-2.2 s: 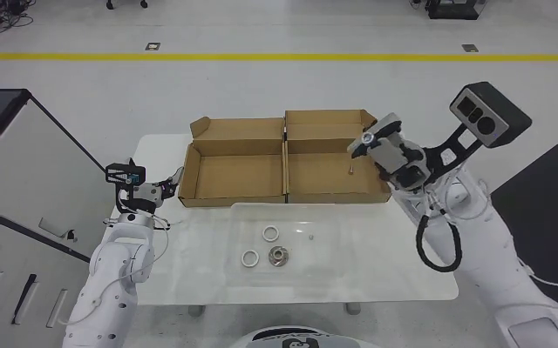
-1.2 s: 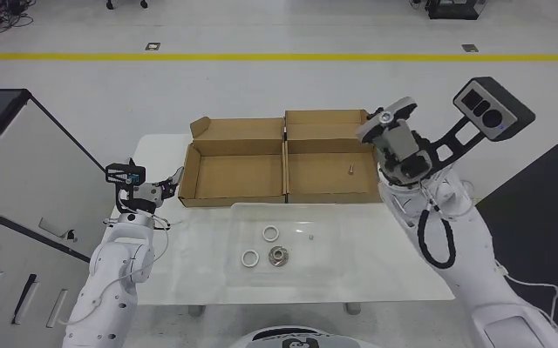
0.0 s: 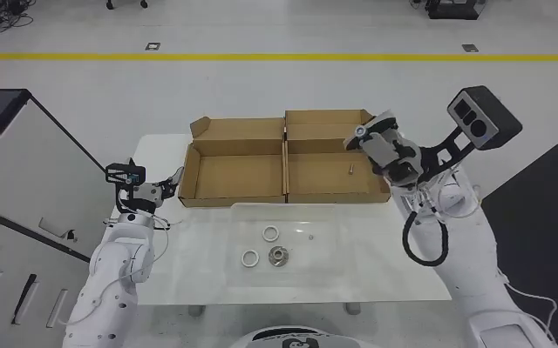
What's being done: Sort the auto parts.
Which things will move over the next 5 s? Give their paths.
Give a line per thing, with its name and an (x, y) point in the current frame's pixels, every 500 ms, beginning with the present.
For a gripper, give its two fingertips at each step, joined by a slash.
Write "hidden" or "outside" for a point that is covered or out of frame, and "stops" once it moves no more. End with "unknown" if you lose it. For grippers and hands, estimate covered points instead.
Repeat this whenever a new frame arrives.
small silver bolt: (360, 131) (395, 123) (373, 124) (351, 125) hidden hidden hidden hidden hidden hidden hidden
robot's right gripper: (355, 128)/(355, 128) (387, 119)/(387, 119) (398, 115)/(397, 114) (348, 123)/(348, 123) (328, 144)/(328, 144) (353, 138)/(353, 138) (351, 145)/(351, 144) (349, 146)/(348, 146) (350, 156)/(350, 155) (344, 167)/(345, 167) (346, 174)/(346, 174)

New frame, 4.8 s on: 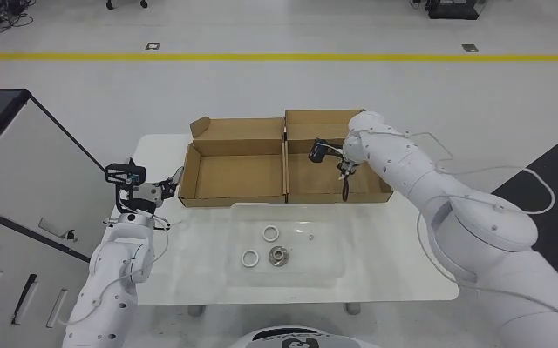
robot's right gripper: (346, 172)/(346, 172) (346, 175)/(346, 175) (341, 179)/(350, 162) (336, 167)/(350, 130) (324, 160)/(332, 118) (320, 184)/(329, 136) (324, 185)/(333, 137) (309, 209)/(315, 157) (307, 246)/(314, 194) (308, 262)/(312, 211) (311, 261)/(313, 228)

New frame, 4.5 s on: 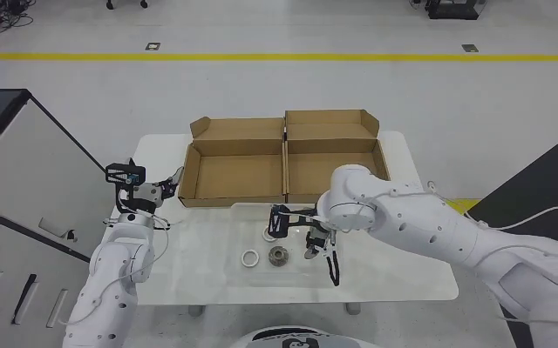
robot's right gripper: (308, 262)/(312, 211) (311, 261)/(313, 228) (309, 257)/(313, 229) (309, 252)/(314, 229) (308, 249)/(314, 227) (309, 246)/(314, 232) (312, 242)/(314, 236) (309, 246)/(313, 233) (309, 235)/(310, 234) (292, 225)/(292, 224) (289, 214)/(289, 214)

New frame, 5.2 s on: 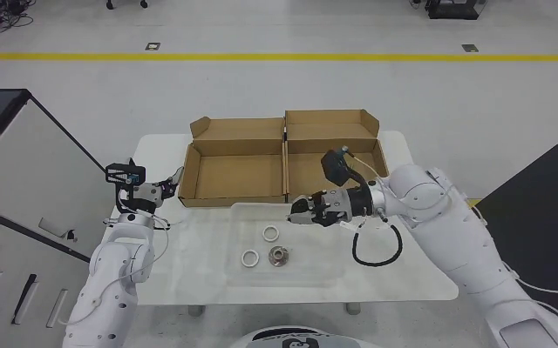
small silver bolt: (288, 217) (299, 209) (312, 201) (336, 188) (362, 175) (378, 163) (409, 151) (359, 158) (420, 141) (384, 146) (405, 145)
robot's right gripper: (288, 217)/(288, 216) (288, 215)/(288, 215) (309, 199)/(309, 199) (333, 187)/(332, 186) (348, 179)/(347, 178) (369, 163)/(368, 162) (397, 152)/(395, 151) (353, 159)/(352, 158) (407, 141)/(406, 141) (354, 153)/(353, 153) (401, 146)/(400, 146)

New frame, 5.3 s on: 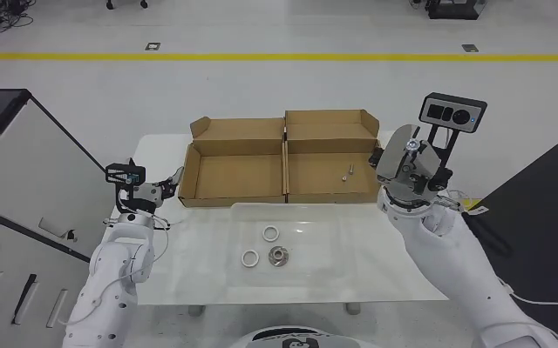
small silver bolt: (412, 145) (386, 144) (360, 142) (334, 141) (329, 145) hidden hidden hidden hidden hidden (332, 176)
robot's right gripper: (401, 146)/(400, 146) (388, 142)/(387, 141) (347, 145)/(347, 145) (335, 140)/(335, 140) (331, 140)/(331, 140) (329, 154)/(329, 154) (330, 170)/(331, 170) (334, 174)/(334, 174) (325, 180)/(339, 164) (312, 171)/(341, 144) (314, 166)/(341, 139)

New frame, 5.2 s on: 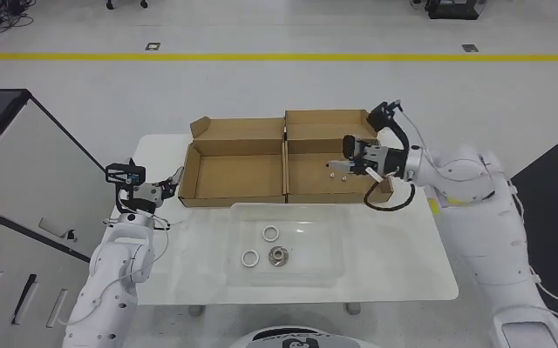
robot's left gripper: (127, 161)/(184, 169) (127, 161)/(184, 169) (127, 161)/(184, 169) (171, 139)/(220, 167) (213, 141)/(246, 186) (248, 162)/(268, 214) (261, 197)/(274, 250) (258, 193)/(271, 246) (263, 200)/(273, 253) (266, 207)/(273, 259) (273, 232)/(274, 263)
robot's right gripper: (325, 169)/(344, 146) (366, 180)/(365, 162) stops

